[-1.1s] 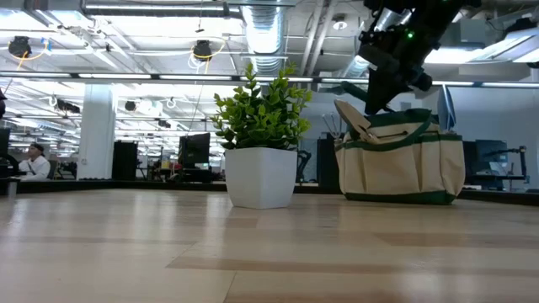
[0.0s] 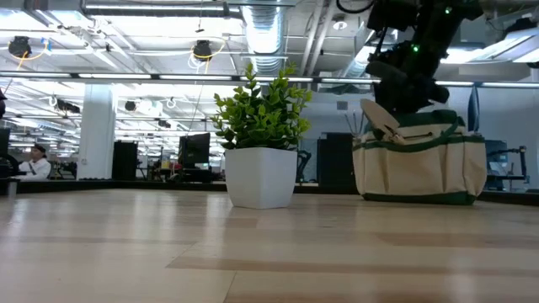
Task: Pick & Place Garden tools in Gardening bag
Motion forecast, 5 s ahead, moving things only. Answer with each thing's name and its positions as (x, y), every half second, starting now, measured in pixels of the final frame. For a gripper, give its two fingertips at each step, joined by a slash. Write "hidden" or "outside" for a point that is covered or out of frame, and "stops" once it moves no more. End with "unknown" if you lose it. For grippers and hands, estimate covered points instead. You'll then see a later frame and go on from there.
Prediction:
robot's right gripper: (377, 129)/(391, 131) (372, 89)/(384, 93) (367, 62)/(373, 65) (355, 38)/(355, 38) outside outside outside outside (430, 21)/(430, 21) (429, 48)/(429, 48) (431, 70)/(431, 70)

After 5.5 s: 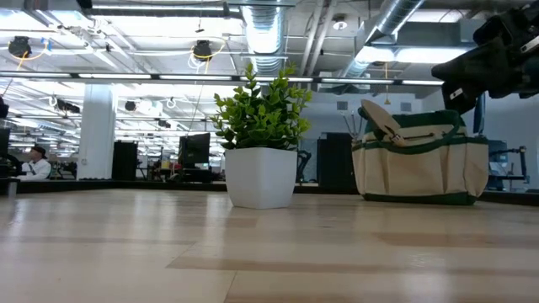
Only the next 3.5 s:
robot's left gripper: outside outside (135, 72)/(135, 72) (137, 90)/(137, 90) (138, 99)/(138, 99) stops

